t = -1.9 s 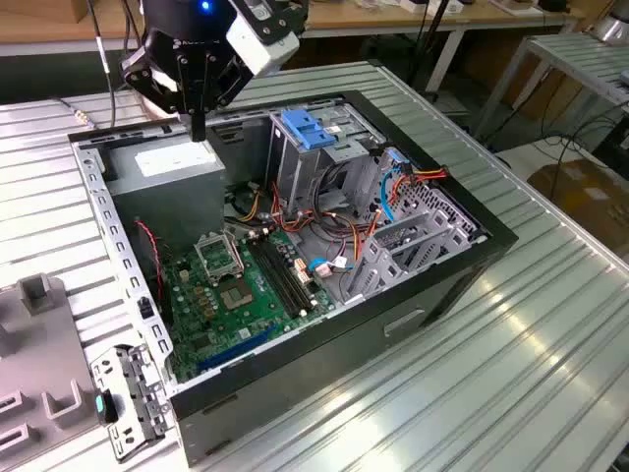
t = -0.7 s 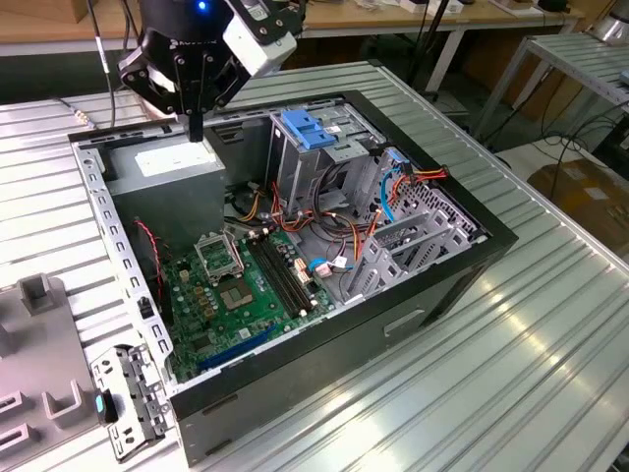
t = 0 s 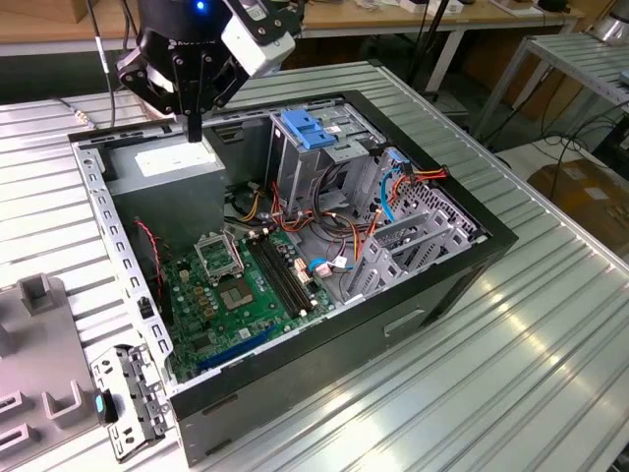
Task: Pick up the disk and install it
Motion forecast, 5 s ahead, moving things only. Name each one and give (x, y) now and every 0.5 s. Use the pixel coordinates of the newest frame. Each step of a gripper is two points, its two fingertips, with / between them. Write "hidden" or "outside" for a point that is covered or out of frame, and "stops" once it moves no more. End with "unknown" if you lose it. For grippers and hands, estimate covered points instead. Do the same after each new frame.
gripper: (197, 141)/(196, 141) (196, 141)/(195, 141) (195, 141)/(194, 141) (193, 141)/(192, 142) (191, 142)/(190, 142) (187, 143)/(187, 143) (184, 143)/(183, 143) (181, 144)/(180, 144) (178, 145)/(177, 145) (174, 145)/(173, 146) (170, 146)/(169, 146)

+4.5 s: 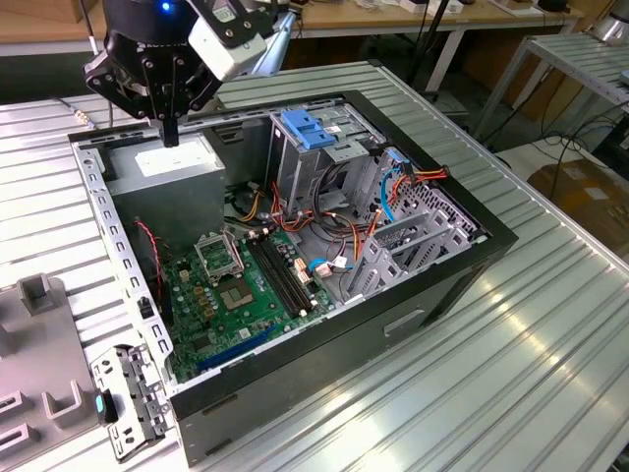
gripper: (174, 145)/(173, 146) (170, 146)/(169, 146) (167, 147)/(166, 147) (164, 148)/(163, 148) (159, 149)/(159, 149) (156, 149)/(155, 150) (153, 150)/(152, 150) (150, 151)/(149, 151) stops

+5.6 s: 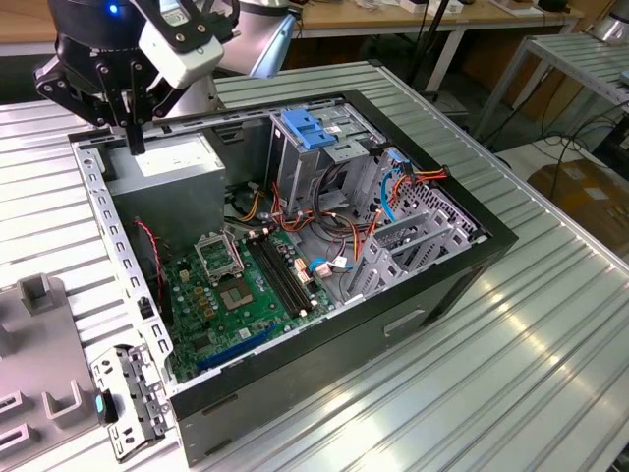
gripper: (141, 153)/(141, 153) (135, 154)/(135, 154) (131, 155)/(131, 156) (127, 156)/(127, 156) (123, 157)/(123, 157) (119, 158)/(118, 158) (115, 159)/(115, 159) (111, 160)/(110, 160) (107, 161)/(106, 162) (104, 162)/(103, 162) (99, 163)/(98, 163)

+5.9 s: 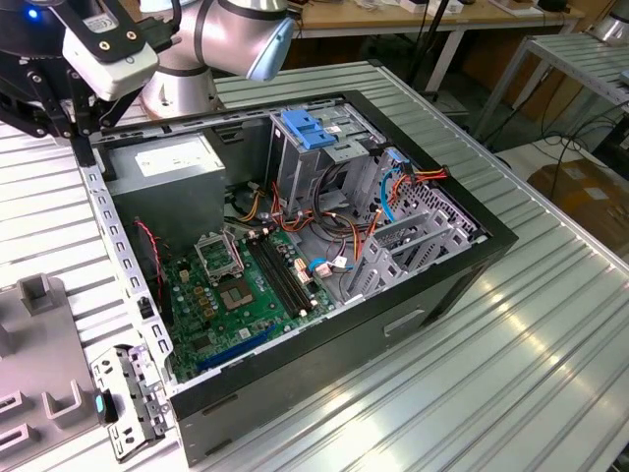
gripper: (92, 165)/(91, 165) (87, 166)/(86, 166) (82, 167)/(81, 168) (77, 169)/(76, 169) (71, 170)/(70, 170) (65, 171)/(65, 172) (61, 173)/(60, 173) (56, 174)/(55, 174) (51, 175)/(51, 175) (47, 176)/(46, 176) (42, 177)/(41, 177)

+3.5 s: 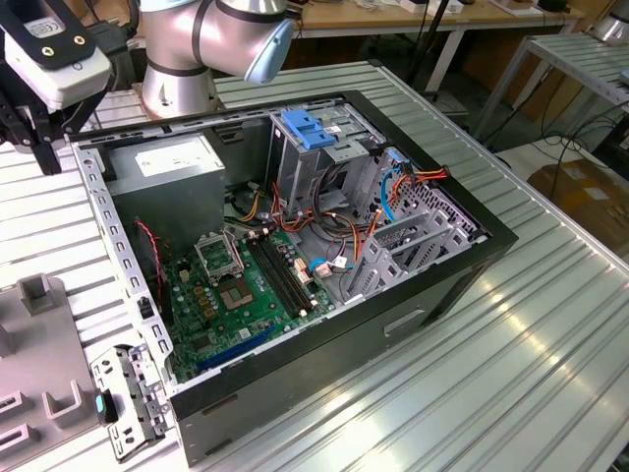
gripper: (56, 174)/(55, 174) (51, 175)/(51, 175) (47, 176)/(46, 176) (42, 177)/(41, 177) (38, 178)/(37, 178) (33, 179)/(33, 179) (27, 181)/(27, 181) (22, 182)/(21, 182) (16, 184)/(15, 184) (10, 185)/(9, 185) (4, 186)/(4, 187)

